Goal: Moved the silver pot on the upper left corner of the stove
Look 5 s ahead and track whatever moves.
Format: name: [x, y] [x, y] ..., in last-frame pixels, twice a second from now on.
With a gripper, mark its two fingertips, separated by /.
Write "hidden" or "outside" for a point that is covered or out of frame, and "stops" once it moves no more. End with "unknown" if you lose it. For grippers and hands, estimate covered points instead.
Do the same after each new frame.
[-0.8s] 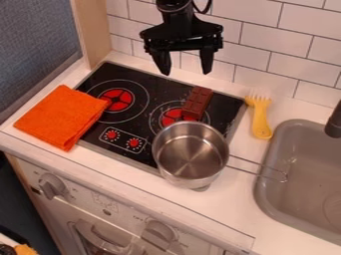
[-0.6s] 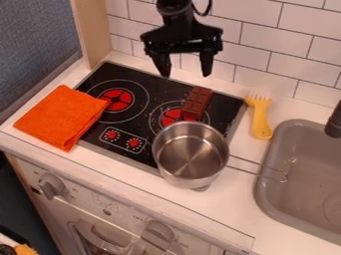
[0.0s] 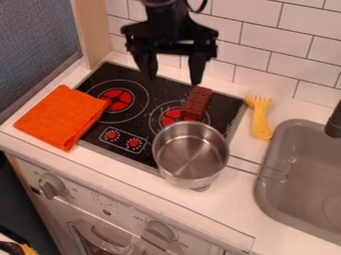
silver pot with wire handle: [193, 155] [193, 155] [193, 155] [200, 157] [209, 160] [215, 162] [208, 157] [187, 110] [167, 78] [147, 68] [139, 71]
black robot gripper: [151, 79]/[196, 85] [126, 125]/[174, 134] [130, 144]/[174, 153] [146, 157]/[183, 167] [162, 164]/[184, 172] [173, 166]/[180, 168] [167, 154]/[173, 157] [149, 114]/[156, 116] [133, 85]/[139, 86] [119, 72]/[124, 73] [111, 73]/[117, 74]

